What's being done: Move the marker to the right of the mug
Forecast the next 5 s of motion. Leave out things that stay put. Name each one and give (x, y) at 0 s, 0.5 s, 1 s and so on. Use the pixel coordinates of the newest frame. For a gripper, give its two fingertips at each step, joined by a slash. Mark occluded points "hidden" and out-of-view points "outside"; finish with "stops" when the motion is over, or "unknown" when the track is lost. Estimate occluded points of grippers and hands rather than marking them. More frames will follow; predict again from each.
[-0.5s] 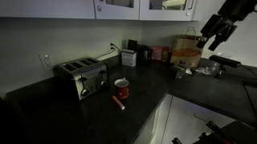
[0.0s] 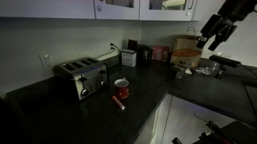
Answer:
orange marker: (118, 103) (118, 103) (118, 103) (118, 103) (118, 103) (118, 103) (115, 101) (114, 93) (136, 82) (154, 76) (152, 86)
gripper: (209, 50)/(199, 47) (184, 59)/(171, 61) (155, 76)/(142, 81) (134, 89)/(122, 94) (128, 100)/(116, 106) (124, 105)/(116, 109) (120, 105)/(118, 107) (115, 93)/(113, 95) (143, 68)/(140, 69) (159, 80)/(156, 80) (156, 87)/(154, 88)

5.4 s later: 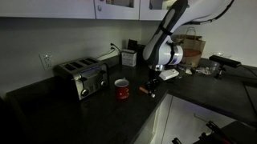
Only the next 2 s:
gripper: (152, 94)/(150, 95) (157, 98)/(156, 99) (155, 95)/(154, 97) (154, 95)/(153, 97) (154, 91)/(152, 95)

